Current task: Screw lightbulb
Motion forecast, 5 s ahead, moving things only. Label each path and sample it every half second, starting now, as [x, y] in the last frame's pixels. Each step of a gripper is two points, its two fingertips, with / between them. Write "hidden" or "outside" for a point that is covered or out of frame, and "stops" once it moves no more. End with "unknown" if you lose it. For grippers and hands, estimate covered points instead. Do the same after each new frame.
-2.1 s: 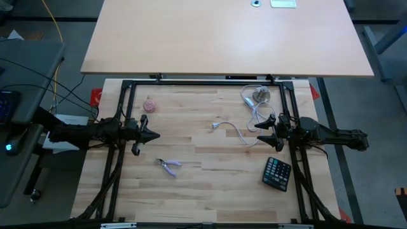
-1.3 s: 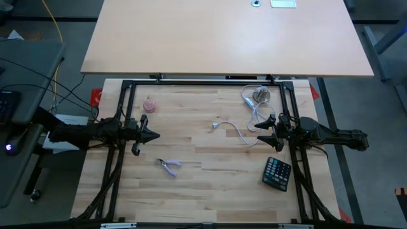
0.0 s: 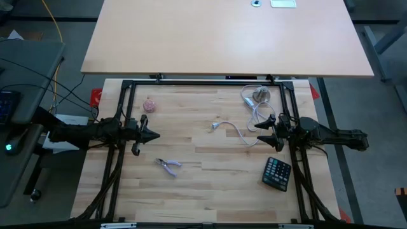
robot's left gripper: [160, 136]/[160, 136] [160, 136]/[160, 136] [160, 136]/[160, 136] [160, 136]/[160, 136] [160, 136]/[160, 136] [160, 136]/[160, 136] [160, 136]/[160, 136] [160, 136]/[160, 136] [160, 136]/[160, 136] [147, 105]/[147, 105] [180, 95]/[180, 95]

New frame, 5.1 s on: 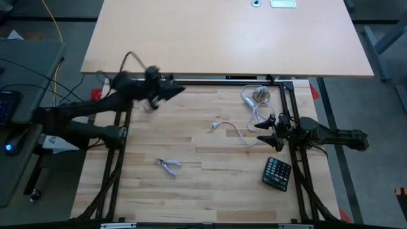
metal lamp socket with white cord: [261, 95] [261, 95] [261, 95] [261, 95] [261, 95] [261, 95] [261, 95] [261, 95] [250, 91] [237, 85] [225, 79]
robot's left gripper: [188, 85]/[188, 85] [207, 59]/[207, 59] [196, 46]/[196, 46] [194, 69]/[194, 69] [192, 86]/[192, 86] [192, 84]/[192, 84] [192, 84]/[192, 84] [192, 84]/[192, 84] [191, 84]/[191, 84] [176, 61]/[176, 61] [155, 54]/[155, 54]
robot's right gripper: [257, 137]/[254, 126] [276, 106]/[270, 101] [264, 95]/[266, 90] [245, 96]/[254, 94] [256, 81]/[267, 84] [255, 88]/[265, 93] [258, 90]/[269, 94] [258, 92]/[267, 94] [259, 93]/[265, 94] [259, 79]/[265, 80] [235, 72]/[239, 71]

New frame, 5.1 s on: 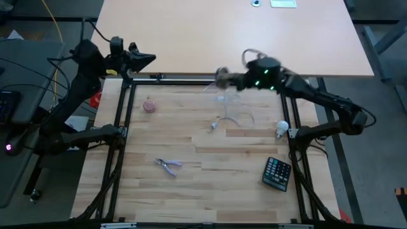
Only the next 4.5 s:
metal lamp socket with white cord: [222, 78] [205, 105] [188, 131] [189, 135] [193, 133] stops
robot's left gripper: [156, 57]/[156, 57] [159, 77]/[159, 77] [163, 83]/[163, 83] [166, 89]/[166, 89] [166, 88]/[166, 88] [166, 88]/[166, 88] [173, 89]/[173, 89] [187, 84]/[187, 84] stops
robot's right gripper: [227, 81]/[230, 79] [213, 132]/[214, 127] [192, 135]/[193, 130] [187, 133]/[190, 128] [189, 132]/[192, 124] [206, 120]/[208, 110] [236, 121]/[242, 114] [259, 123]/[269, 124] [267, 126]/[277, 129] [268, 116]/[278, 120]

